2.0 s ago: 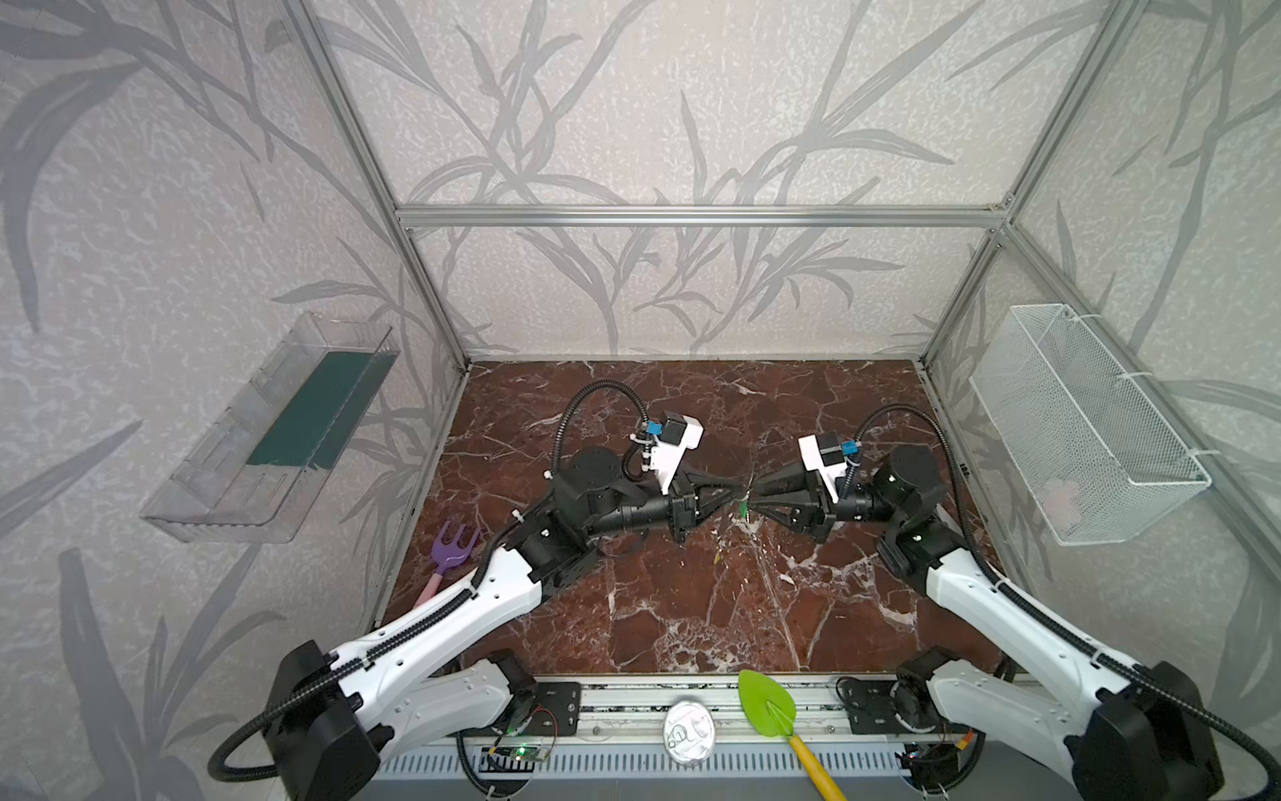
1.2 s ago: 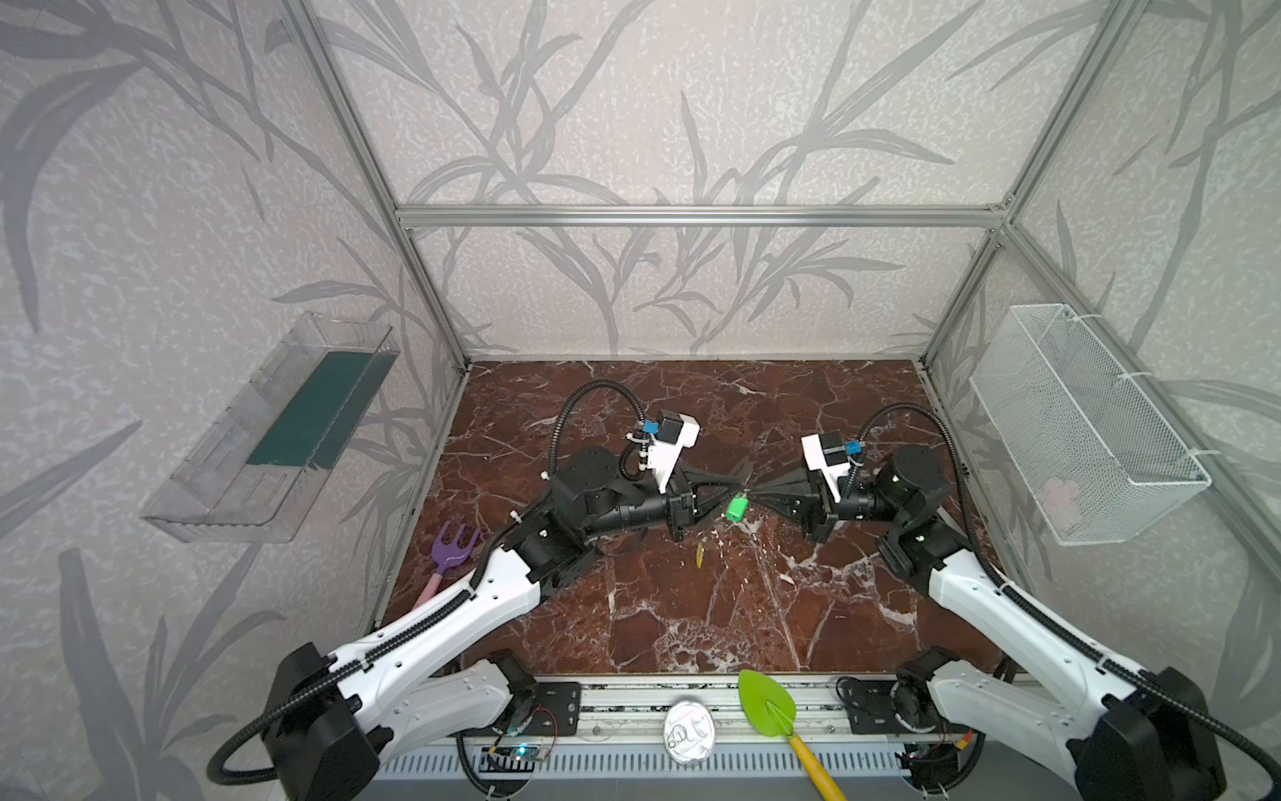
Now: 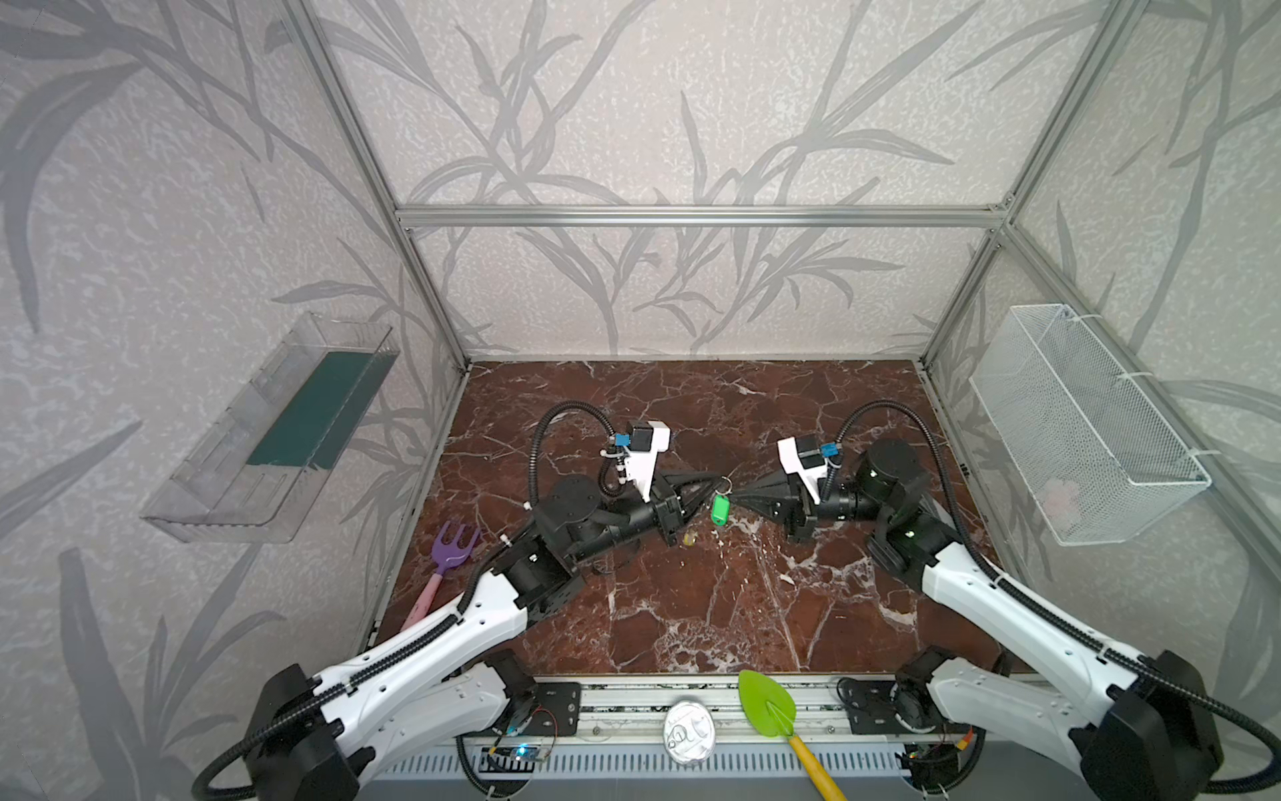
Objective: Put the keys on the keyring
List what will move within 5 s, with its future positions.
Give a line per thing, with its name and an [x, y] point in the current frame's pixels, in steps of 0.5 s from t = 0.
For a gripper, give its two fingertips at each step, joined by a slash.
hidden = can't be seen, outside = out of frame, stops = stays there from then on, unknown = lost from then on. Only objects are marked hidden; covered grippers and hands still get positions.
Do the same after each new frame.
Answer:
key with green tag: [721, 507] [713, 503] [701, 487] [701, 489] [705, 491] [707, 493] stops
key with yellow tag: [691, 537] [685, 541] [685, 515] [685, 535] [695, 533] [687, 531] [695, 530] [711, 533] [707, 523] [707, 513] [717, 515]
metal keyring plate: [717, 481] [709, 475] [689, 453] [693, 449] [693, 451] [694, 452] [695, 453] [696, 453] [695, 453] [696, 459] [699, 469]
left gripper: [721, 477]/[721, 481] [713, 471]/[713, 475] [696, 459]/[699, 463] [699, 463]/[701, 467] [701, 467]/[701, 471] [703, 467]/[703, 471] [705, 467]/[705, 471] [707, 467]/[707, 471] [686, 473]/[693, 483] [703, 487]/[705, 495] [701, 491]/[703, 497]
right gripper: [731, 493]/[731, 499] [723, 489]/[723, 497] [721, 487]/[723, 509] [711, 463]/[715, 487] [709, 461]/[713, 483] [709, 462]/[712, 481] [709, 464]/[711, 477] [709, 467]/[711, 475] [709, 469]/[711, 475] [711, 467]/[711, 473] [713, 479]/[713, 485]

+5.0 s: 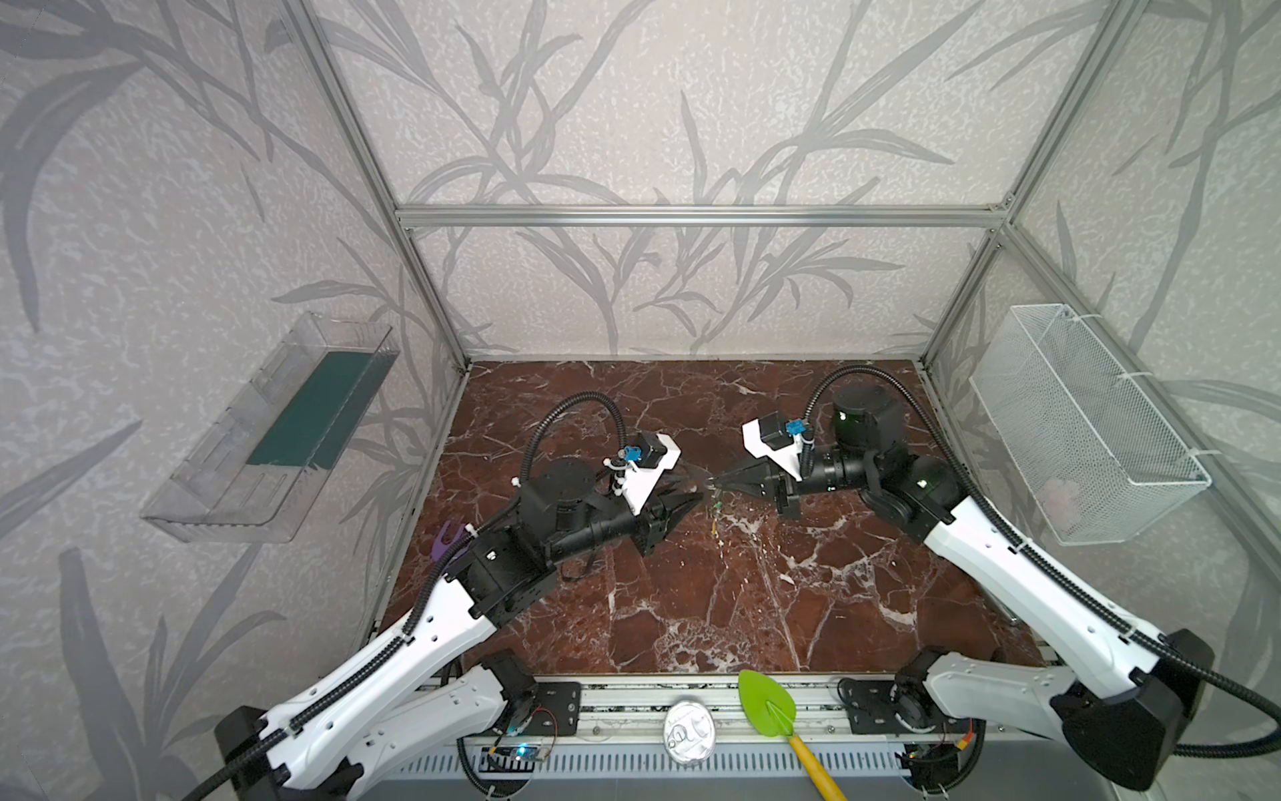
left gripper: [701, 491]/[703, 497] [709, 491]/[709, 497] [711, 487]/[711, 493] [700, 477]/[702, 483] [688, 471]/[695, 481] [709, 480]/[712, 488] [709, 478]/[711, 485] [709, 471]/[710, 476] [708, 463]/[708, 468] stops

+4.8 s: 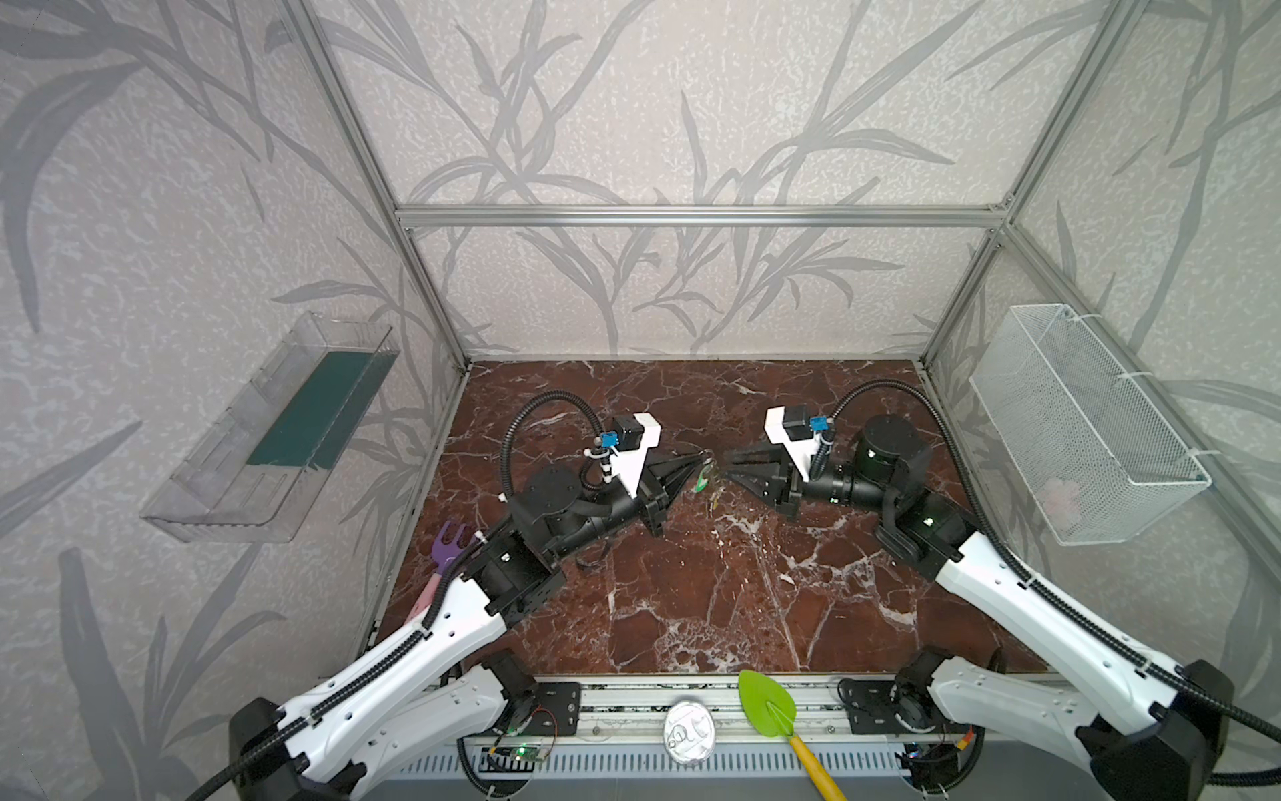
key with green tag: [701, 483] [701, 481] [707, 475] [705, 481] [712, 484] [712, 483] [715, 494] [709, 499] [693, 511] [680, 523] [688, 514]
key with yellow tag: [699, 493] [715, 493] [713, 495] [713, 505] [718, 513] [720, 503] [737, 499] [717, 501] [691, 519] [675, 549] [675, 549]
metal keyring plate: [695, 445] [695, 443] [695, 443] [693, 447] [695, 449] [695, 450] [697, 456] [689, 461] [676, 459] [679, 477] [679, 484]
left gripper: [707, 455]/[707, 459] [707, 453]/[707, 457] [707, 453]/[707, 457] [705, 459]/[705, 463] [707, 463]/[707, 467] [709, 465]/[709, 469] [711, 477]/[711, 483] [703, 487]/[703, 493] [693, 491]/[693, 497] [691, 493]/[691, 499] [682, 491]/[682, 497]
right gripper: [727, 455]/[727, 475] [713, 463]/[713, 477] [713, 465]/[713, 483] [715, 459]/[719, 475] [711, 459]/[715, 472] [714, 462]/[716, 469] [709, 469]/[711, 475] [701, 479]/[703, 485] [691, 489]/[693, 495] stops

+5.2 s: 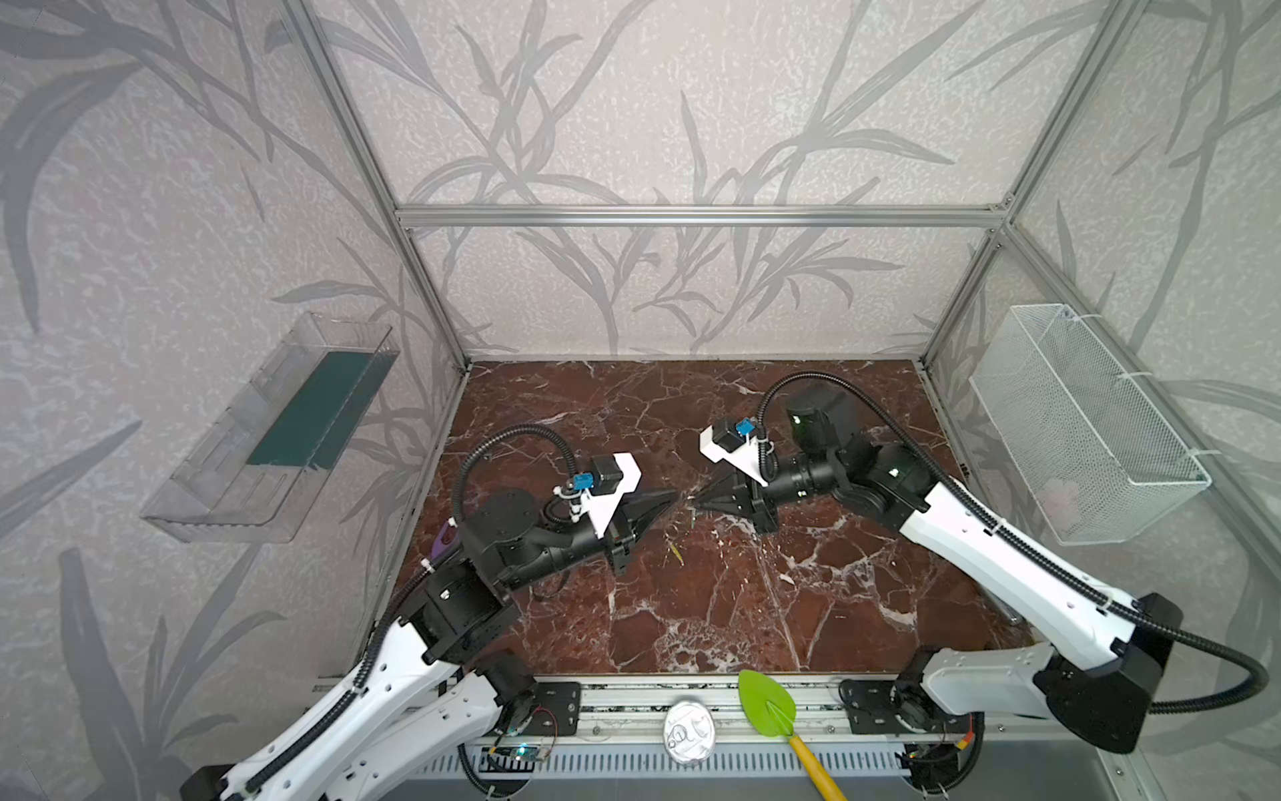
key with yellow tag: [675, 549] [670, 527] [668, 525] [668, 527] [671, 530] [674, 534] [687, 543] [684, 529] [693, 529] [696, 531] [703, 525]
metal keyring plate: [679, 487] [681, 480] [686, 473] [688, 472] [687, 474] [687, 476] [686, 477] [686, 465] stops
left gripper: [679, 491]/[679, 497] [675, 494]/[679, 504] [677, 483]/[681, 493] [682, 482]/[686, 492] [688, 487]/[692, 497] [693, 492]/[697, 502] [698, 493]/[699, 499] [695, 473]/[695, 478] stops
right gripper: [691, 499]/[693, 505] [695, 498]/[697, 504] [699, 488]/[699, 494] [700, 486]/[701, 492] [699, 488]/[701, 494] [699, 490]/[701, 496] [699, 491]/[701, 497] [708, 479]/[712, 500] [703, 475]/[707, 493] stops

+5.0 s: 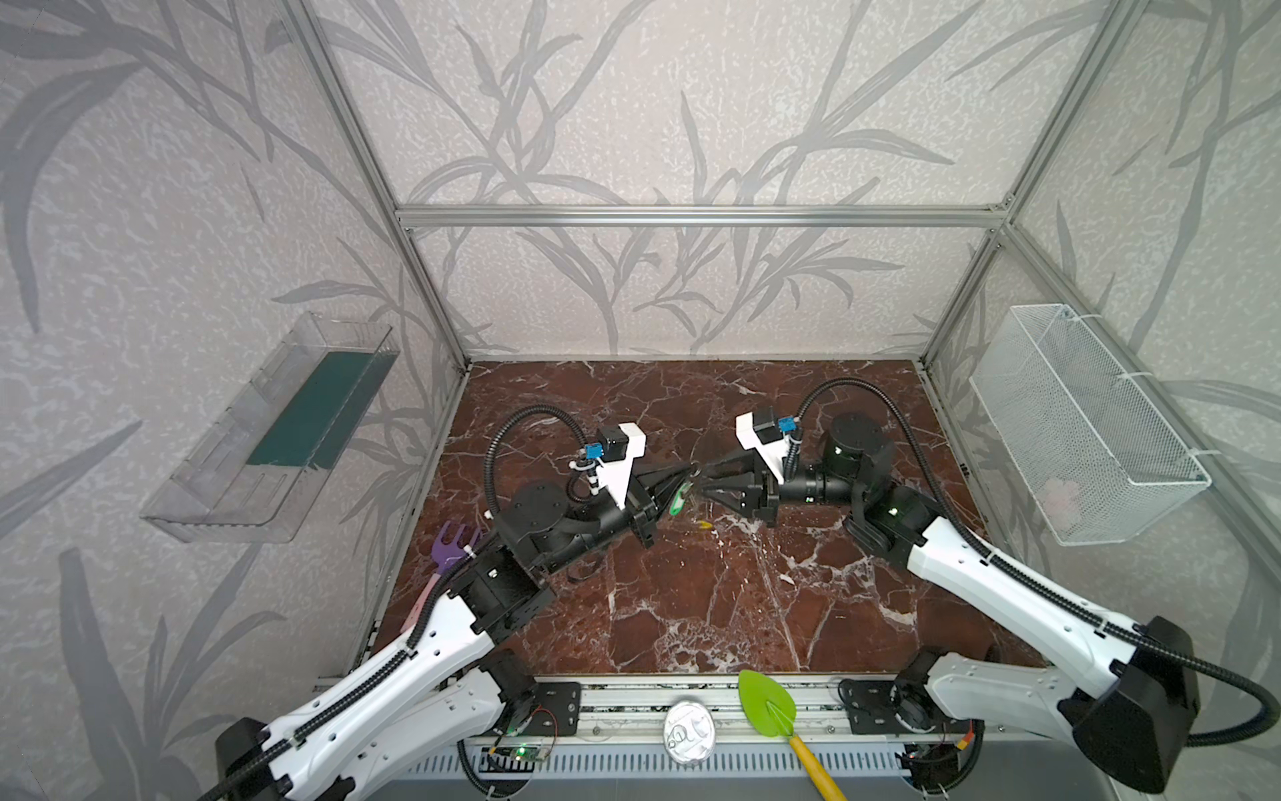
key with green tag: [679, 501] [683, 495] [685, 493] [686, 487] [701, 515] [703, 503] [699, 487] [697, 466] [698, 460] [693, 463] [687, 466]
key with yellow tag: [703, 525] [693, 503] [693, 501] [679, 507] [699, 527] [695, 527] [696, 505] [691, 481] stops
left gripper: [695, 467]/[695, 471] [695, 469]/[695, 473] [696, 467]/[696, 471] [679, 469]/[685, 477] [680, 469]/[686, 479] [680, 503]/[689, 513] [696, 503]/[705, 517] [667, 489]/[675, 496] [662, 479]/[670, 485] [668, 467]/[676, 473] [673, 455]/[681, 461]
right gripper: [695, 471]/[696, 491] [699, 463]/[705, 479] [699, 461]/[703, 471] [699, 465]/[701, 471] [707, 483]/[709, 489] [709, 481]/[711, 487] [703, 465]/[705, 471] [702, 441]/[702, 447] [698, 437]/[698, 443] stops

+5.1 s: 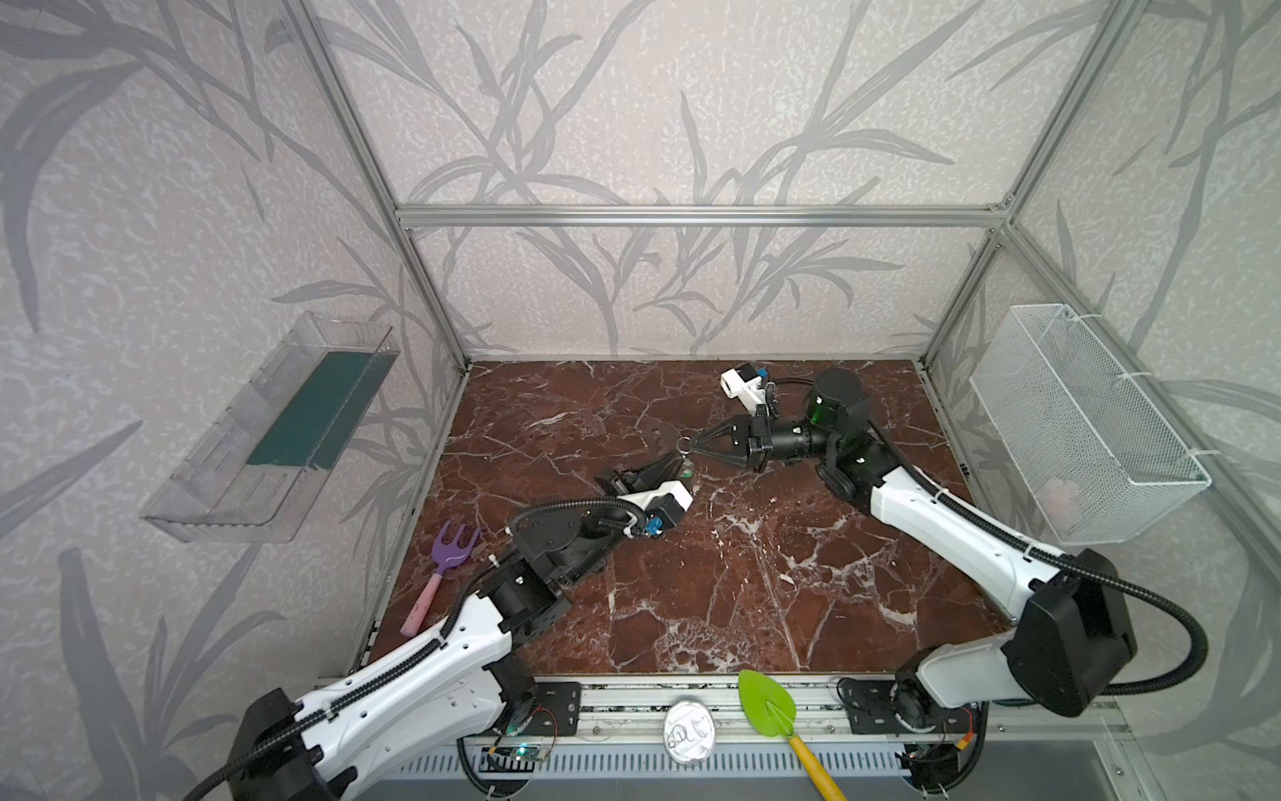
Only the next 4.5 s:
key with green tag: [686, 467] [691, 465] [696, 463] [683, 451] [672, 442] [681, 462] [688, 475] [684, 476] [678, 471] [672, 469]
key with yellow tag: [686, 481] hidden hidden hidden [673, 492] [692, 518] [680, 513] [680, 521] [686, 542] [674, 537]
metal keyring plate: [679, 445] [680, 445] [682, 445] [674, 443] [669, 448] [680, 472] [677, 477] [676, 482] stops
left gripper: [675, 453]/[683, 459] [678, 446]/[684, 452] [682, 440]/[686, 446] [672, 432]/[676, 438] [661, 426]/[665, 432] [669, 445]/[672, 449] [672, 460]/[674, 464] stops
right gripper: [689, 439]/[691, 445] [689, 438]/[691, 445] [689, 437]/[692, 446] [702, 430]/[705, 440] [713, 424]/[715, 434] [696, 438]/[699, 453] [680, 450]/[684, 463] stops

